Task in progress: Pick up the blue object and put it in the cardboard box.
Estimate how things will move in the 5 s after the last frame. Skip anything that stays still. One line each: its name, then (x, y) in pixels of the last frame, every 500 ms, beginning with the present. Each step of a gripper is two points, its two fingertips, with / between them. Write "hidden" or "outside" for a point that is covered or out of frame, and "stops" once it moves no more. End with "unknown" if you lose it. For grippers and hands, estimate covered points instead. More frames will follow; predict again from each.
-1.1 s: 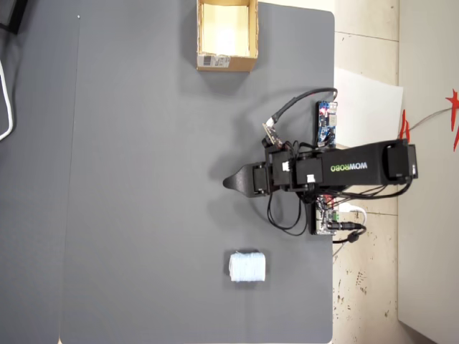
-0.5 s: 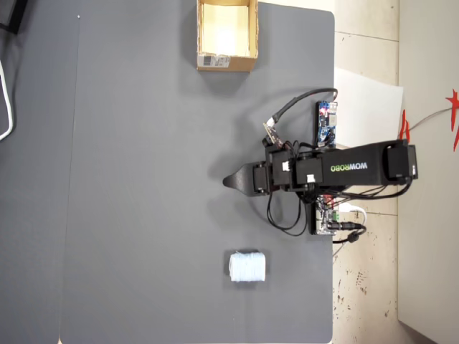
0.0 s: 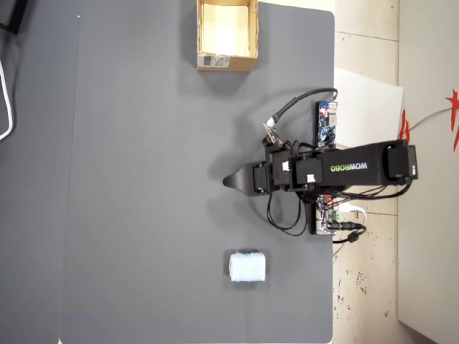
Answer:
light blue yarn spool: (247, 267) (247, 267) (247, 267) (247, 267) (247, 267) (238, 264) (225, 261) (209, 246) (196, 177) (199, 92) (207, 64)
black robot gripper: (223, 182)/(226, 181) (225, 191)/(228, 189) (226, 199)/(229, 196) (241, 250)/(243, 217) (251, 277)/(244, 244) (240, 280)/(235, 249) (224, 277)/(224, 249) (203, 260)/(209, 240) (186, 182)/(197, 178) (192, 84)/(201, 97) (205, 49)/(211, 72)

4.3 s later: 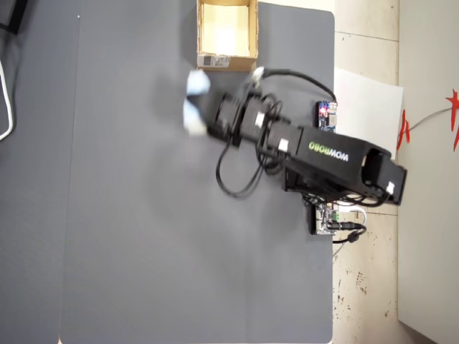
light blue yarn spool: (196, 102) (204, 75) (211, 48) (217, 26) stops
black robot gripper: (186, 97)/(197, 107) (200, 63)/(207, 82) (213, 29)/(217, 58) (219, 11)/(223, 46) (202, 70)/(211, 95) (200, 166)/(204, 167) (220, 191)/(223, 190) (223, 190)/(226, 189) stops

